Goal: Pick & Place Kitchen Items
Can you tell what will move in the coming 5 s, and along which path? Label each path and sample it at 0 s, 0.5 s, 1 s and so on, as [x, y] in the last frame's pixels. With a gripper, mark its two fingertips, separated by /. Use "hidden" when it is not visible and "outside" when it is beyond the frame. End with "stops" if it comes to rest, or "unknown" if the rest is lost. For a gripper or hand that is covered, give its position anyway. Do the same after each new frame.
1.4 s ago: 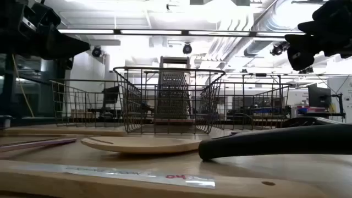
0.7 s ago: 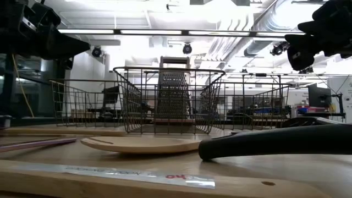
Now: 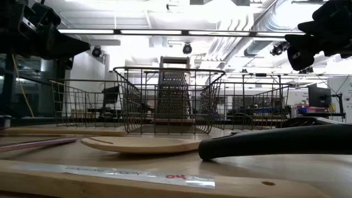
robot's right gripper: [298, 29]/[287, 38] [298, 29]/[287, 38] [298, 29]/[287, 38] [294, 31]/[284, 40] [290, 32]/[284, 46] [286, 50]/[287, 64] [295, 74]/[303, 84] [313, 80]/[322, 87] [331, 94]/[336, 97] [329, 93]/[330, 93] [325, 101]/[326, 101]

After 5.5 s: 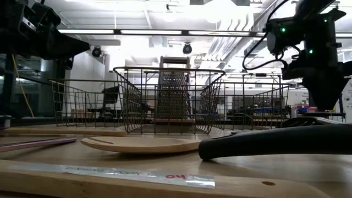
black slotted spatula: [326, 123] [326, 123] [328, 123] [330, 123] stops
robot's right gripper: [326, 110]/[333, 109] [320, 116]/[332, 113] [325, 121]/[336, 116] [329, 123]/[340, 117] [327, 120]/[338, 116] [330, 120]/[340, 116] [321, 114]/[329, 111] [329, 111]/[337, 110] [335, 119]/[343, 115] [339, 119]/[345, 115] [339, 125]/[349, 118]

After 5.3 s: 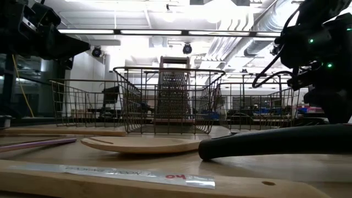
black slotted spatula: [331, 123] [331, 123] [331, 123] [330, 123] [331, 123] [331, 123] [330, 122] [329, 121] [327, 119] [326, 116] [327, 111]
wire basket: [256, 107] [254, 106] [255, 104] [258, 101] [254, 104] [250, 106] [247, 105] [244, 104] [240, 104] [235, 105] [233, 105]
wire basket: [169, 101] [169, 101] [169, 101] [169, 101] [169, 101] [168, 101] [166, 101] [163, 101] [155, 101] [143, 101] [139, 101]
wire basket: [92, 103] [92, 103] [92, 103] [92, 103] [92, 103] [92, 103] [91, 103] [90, 103] [86, 103] [81, 103] [79, 103]
robot's right gripper: [345, 130]/outside [338, 127]/[348, 119] [331, 125]/[343, 117] [336, 128]/[346, 119] [348, 133]/outside outside outside [351, 128]/outside outside outside outside

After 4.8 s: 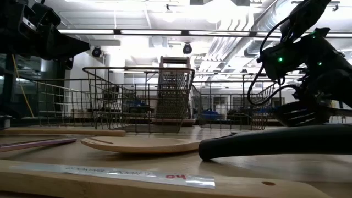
black slotted spatula: [327, 114] [328, 106] [330, 91] [321, 58] [287, 28] [254, 13] [226, 28] [217, 50] [227, 68] [234, 82] [237, 88]
robot's right gripper: outside outside outside outside [283, 17]/[282, 23] [248, 1]/[248, 6] [218, 23]/[219, 26] [213, 53]/[215, 55] [226, 71]/[229, 72] [228, 79]/[231, 80] [233, 88]/[235, 89]

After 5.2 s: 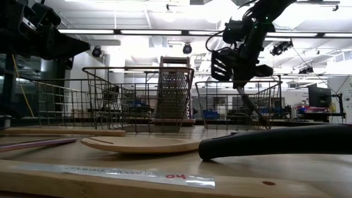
black slotted spatula: [239, 89] [241, 94] [243, 99] [245, 104] stops
wire basket: [238, 105] [242, 105] [246, 105] [250, 105] stops
robot's right gripper: [235, 88]/[238, 89] [245, 94]/[247, 95] [245, 94]/[247, 95] [245, 94]/[247, 95] [244, 89]/[247, 90] [248, 83]/[250, 84] [257, 75]/[260, 77] [285, 51]/[284, 59] [317, 46]/[313, 58] [331, 68]/[328, 76] [332, 96]/[329, 102]

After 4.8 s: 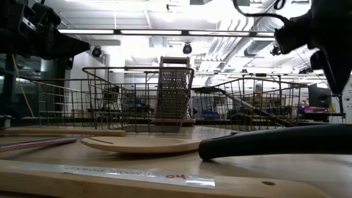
dark kitchen knife: [294, 135] [294, 135] [294, 135] [294, 135] [294, 135] [294, 135] [291, 135] [303, 135] [306, 135] [293, 106] [269, 59]
robot's right gripper: [342, 86]/[340, 94] [318, 109]/[309, 111] [312, 120]/[301, 119] [313, 131]/[301, 127] [311, 139]/[302, 136] [313, 145]/[310, 144] [314, 143]/[313, 143] [326, 134]/[325, 134] [335, 133]/[335, 133] [334, 113]/[333, 113] [280, 60]/[280, 61]

